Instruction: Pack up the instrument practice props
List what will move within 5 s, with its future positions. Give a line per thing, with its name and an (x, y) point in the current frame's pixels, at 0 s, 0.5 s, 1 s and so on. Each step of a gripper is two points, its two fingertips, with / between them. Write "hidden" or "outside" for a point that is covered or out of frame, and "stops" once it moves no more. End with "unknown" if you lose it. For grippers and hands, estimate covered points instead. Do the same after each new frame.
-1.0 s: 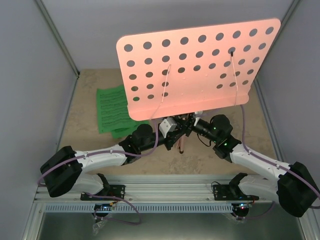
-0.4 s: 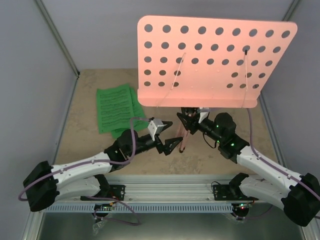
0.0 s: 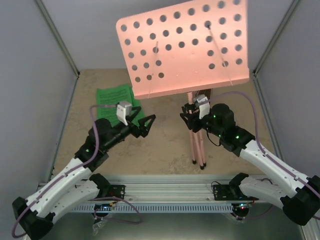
pink music stand: (187, 61) (182, 78) (174, 89) (169, 97) (164, 100) (163, 100) (163, 100) (160, 101) stops
robot's left gripper: (141, 108)/(155, 116) (110, 106)/(129, 109) (106, 105)/(127, 108) (105, 106)/(127, 109) (107, 106)/(129, 109) (108, 106)/(130, 109) (108, 106)/(130, 110) (108, 107)/(130, 110) (119, 109)/(138, 110) (90, 119)/(103, 109) (82, 123)/(97, 113)
robot's right gripper: (181, 114)/(189, 109) (180, 130)/(187, 127) (173, 130)/(180, 128) (170, 132)/(177, 131) (165, 132)/(172, 132) (164, 131)/(171, 131) (165, 131)/(172, 131) (164, 122)/(174, 119) (175, 115)/(189, 109) (226, 108)/(243, 111) (231, 112)/(250, 115)

